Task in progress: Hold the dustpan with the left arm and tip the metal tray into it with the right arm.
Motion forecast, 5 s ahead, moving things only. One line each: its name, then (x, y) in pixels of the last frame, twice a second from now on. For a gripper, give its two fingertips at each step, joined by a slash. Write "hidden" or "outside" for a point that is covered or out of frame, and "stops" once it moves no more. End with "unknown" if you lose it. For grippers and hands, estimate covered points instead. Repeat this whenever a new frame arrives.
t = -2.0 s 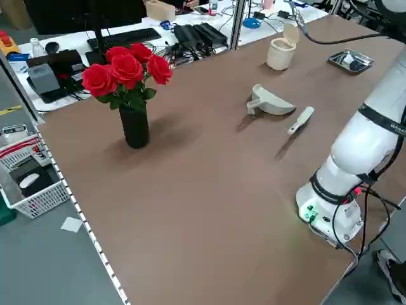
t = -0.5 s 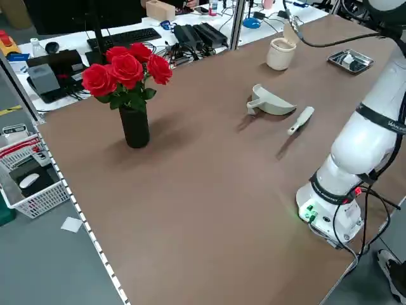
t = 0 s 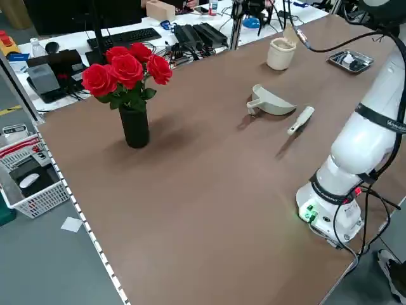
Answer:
white dustpan: (271, 102) (271, 102) (271, 102) (271, 102) (271, 102) (271, 102) (272, 100) (273, 95) (273, 91) (285, 85) (298, 80)
robot's left gripper: (258, 35)/(238, 31) (261, 77)/(245, 70) (262, 102)/(248, 94) (261, 108)/(248, 100) (259, 111)/(247, 103) (257, 111)/(247, 104) (256, 110)/(248, 105) (253, 106)/(248, 102) (254, 95)/(249, 92) (276, 81)/(272, 77) (292, 74)/(287, 71)
robot's right gripper: (385, 7)/(378, 8) (382, 21)/(376, 23) (373, 36)/(368, 38) (365, 48)/(361, 49) (361, 54)/(357, 55) (358, 55)/(356, 56) (356, 56)/(356, 56) (356, 55)/(356, 55) (354, 51)/(353, 51) (354, 39)/(354, 39) (359, 21)/(358, 21)

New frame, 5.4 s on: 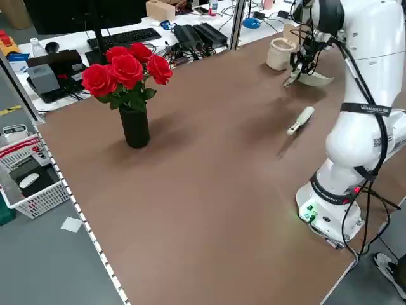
white dustpan: (310, 76) (311, 79) (312, 82) (312, 84) (312, 85) (312, 85) (312, 85) (311, 85) (311, 85) (311, 83) (310, 79)
crumpled white paper: hidden hidden hidden hidden (333, 63) (333, 64) (333, 66) (331, 70) (324, 79) (320, 82) (320, 79)
robot's left gripper: (297, 79)/(292, 76) (300, 82)/(295, 79) stops
robot's right gripper: (356, 17)/(356, 17) (352, 17)/(351, 17) (351, 18)/(350, 19) (353, 21)/(352, 22) (355, 18)/(355, 19) (355, 19)/(355, 19) (355, 15)/(354, 16) (354, 17)/(353, 18) (352, 15)/(352, 15) (350, 3)/(349, 3) outside

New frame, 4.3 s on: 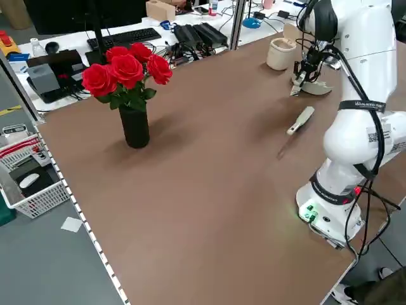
white dustpan: (311, 85) (311, 81) (310, 77) (316, 62) (305, 47) (283, 30) (277, 25) (270, 21) (266, 17) (271, 15) (275, 14)
metal tray: (336, 60) hidden hidden hidden hidden (357, 49) (354, 54) (352, 59) (351, 63) stops
crumpled white paper: (320, 84) (320, 80) (320, 77) (327, 61) hidden hidden hidden hidden hidden hidden hidden
robot's left gripper: (300, 87)/(295, 84) (299, 87)/(294, 84) (299, 78)/(294, 75) (307, 62)/(301, 60) (297, 45)/(291, 42) (278, 32)/(271, 28) (271, 22)/(265, 18) (267, 23)/(261, 19) (270, 19)/(265, 13) (272, 16)/(268, 10) (279, 13)/(275, 6)
robot's right gripper: (349, 11)/(349, 12) outside outside (372, 6)/(371, 6) (374, 29)/(373, 29) (369, 41)/(369, 41) (365, 52)/(365, 52) (364, 56)/(363, 55) (363, 55)/(362, 55) stops

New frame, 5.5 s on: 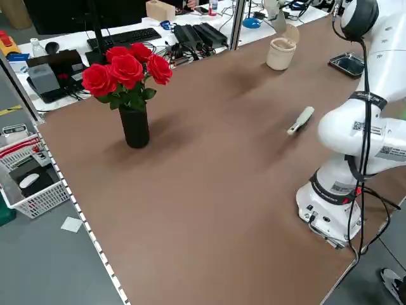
white dustpan: (275, 12) (278, 17) (281, 22) (279, 34) (270, 55) (266, 74) (269, 87) (271, 99) stops
robot's left gripper: (279, 9)/(277, 2) (287, 8)/(285, 1) (283, 14)/(278, 9) (276, 26)/(271, 21) (260, 54)/(255, 50) (248, 86)/(243, 82) (255, 99)/(250, 95) (254, 103)/(249, 99) (255, 104)/(248, 99) (260, 94)/(247, 85) (256, 75)/(237, 66)
robot's right gripper: (361, 40)/(358, 38) (373, 10)/(369, 8) outside outside outside stops

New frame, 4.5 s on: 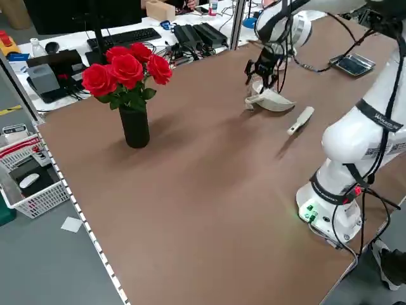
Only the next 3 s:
robot's left gripper: (260, 94)/(247, 85) (256, 75)/(237, 66) (259, 33)/(238, 34) outside outside outside outside

